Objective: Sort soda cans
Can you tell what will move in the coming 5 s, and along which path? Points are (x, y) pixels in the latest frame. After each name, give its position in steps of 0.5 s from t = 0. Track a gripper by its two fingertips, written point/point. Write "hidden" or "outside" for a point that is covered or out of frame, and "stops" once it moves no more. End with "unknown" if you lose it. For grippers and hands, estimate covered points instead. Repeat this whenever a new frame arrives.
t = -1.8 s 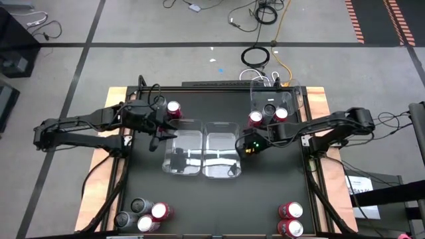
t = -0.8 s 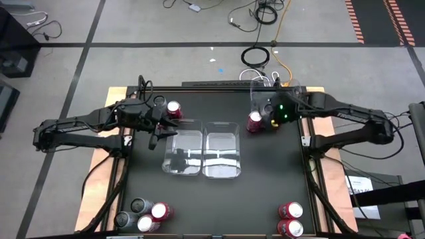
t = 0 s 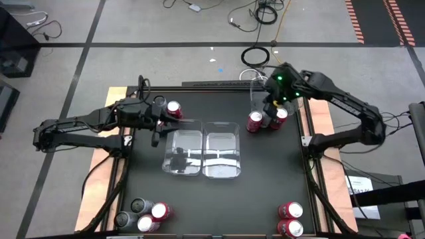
robot's right gripper: (262, 102)/(263, 101) (261, 111)/(263, 106) (254, 116)/(257, 106) (252, 121)/(255, 111) (252, 122)/(256, 112) (253, 122)/(256, 112) (253, 123)/(258, 111) (253, 123)/(258, 111) (255, 124)/(260, 111) (253, 124)/(257, 112) (256, 128)/(259, 115)

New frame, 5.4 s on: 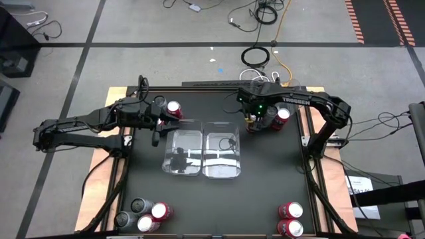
red soda can: (253, 122) (253, 122) (251, 121) (242, 116) (233, 113) (230, 128) (228, 139) stops
robot's right gripper: (254, 125)/(258, 113) (254, 125)/(258, 114) (254, 125)/(257, 115) (241, 109)/(245, 98) (237, 122)/(239, 109) (230, 138)/(231, 126) (230, 142)/(232, 130) (229, 141)/(232, 128) (229, 140)/(233, 126) (234, 127)/(240, 113) (260, 130)/(267, 118)

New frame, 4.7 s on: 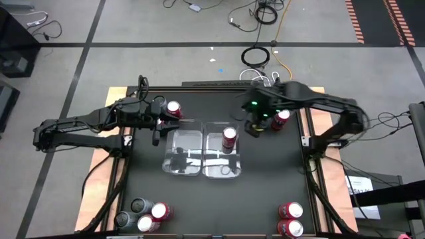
silver soda can: (267, 116) (267, 116) (267, 116) (266, 116) (265, 116) (261, 114) (241, 98) (212, 98) (208, 105) (203, 111) (202, 113)
robot's right gripper: (245, 127)/(252, 113) (262, 129)/(268, 118) (263, 114)/(273, 106) (264, 109)/(276, 104) (262, 114)/(274, 108) (263, 115)/(271, 110) (246, 92)/(253, 87) (208, 95)/(213, 87) (200, 108)/(205, 100) (199, 113)/(204, 102) (198, 112)/(204, 102)

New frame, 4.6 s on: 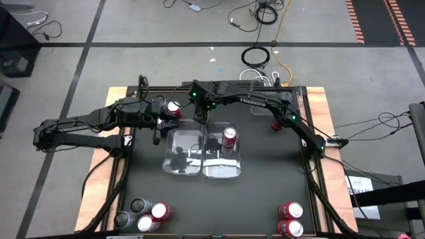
red soda can: (280, 119) (280, 119) (280, 119) (280, 119) (280, 119) (280, 119) (280, 119) (280, 119) (280, 119) (282, 121) (286, 127)
robot's right gripper: (198, 112)/(203, 102) (198, 112)/(204, 102) (198, 113)/(204, 102) (199, 114)/(206, 101) (208, 106)/(215, 92) (236, 102)/(245, 88) (271, 113)/(285, 106) (278, 115)/(292, 111) (276, 116)/(290, 112) (277, 118)/(288, 114) (283, 126)/(294, 124)

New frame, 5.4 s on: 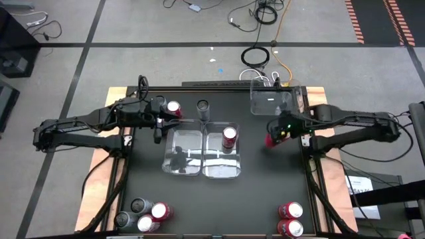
red soda can: (275, 137) (264, 162) (265, 195) hidden hidden (269, 199) stops
robot's left gripper: (178, 116)/(179, 123) (178, 116)/(179, 123) (178, 116)/(179, 123) (178, 116)/(179, 123) (178, 116)/(179, 123) (178, 116)/(179, 123) (178, 115)/(179, 122) (177, 112)/(179, 119) (176, 109)/(178, 115) stops
robot's right gripper: (274, 136)/(284, 134) (264, 160)/(275, 154) (264, 191)/(276, 185) (264, 202)/(276, 194) (264, 202)/(279, 193) (265, 181)/(281, 173) (272, 135)/(288, 132) (251, 103)/(264, 100) (248, 106)/(259, 101) (252, 99)/(253, 99) (257, 112)/(257, 112)

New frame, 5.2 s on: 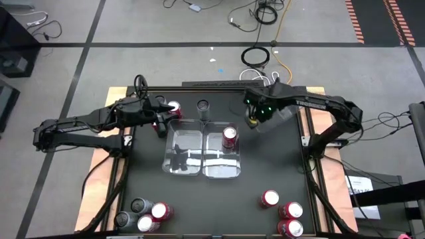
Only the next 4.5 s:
clear plastic bin: (274, 108) (277, 127) (269, 136) (262, 145) (258, 149) stops
robot's right gripper: (260, 120)/(260, 120) (269, 144)/(269, 144) (269, 162)/(269, 162) (272, 172)/(272, 172) (269, 177)/(269, 177) (270, 179)/(270, 178) (274, 178)/(273, 175) (269, 148)/(271, 144) (245, 138)/(246, 136) (247, 120)/(247, 119)

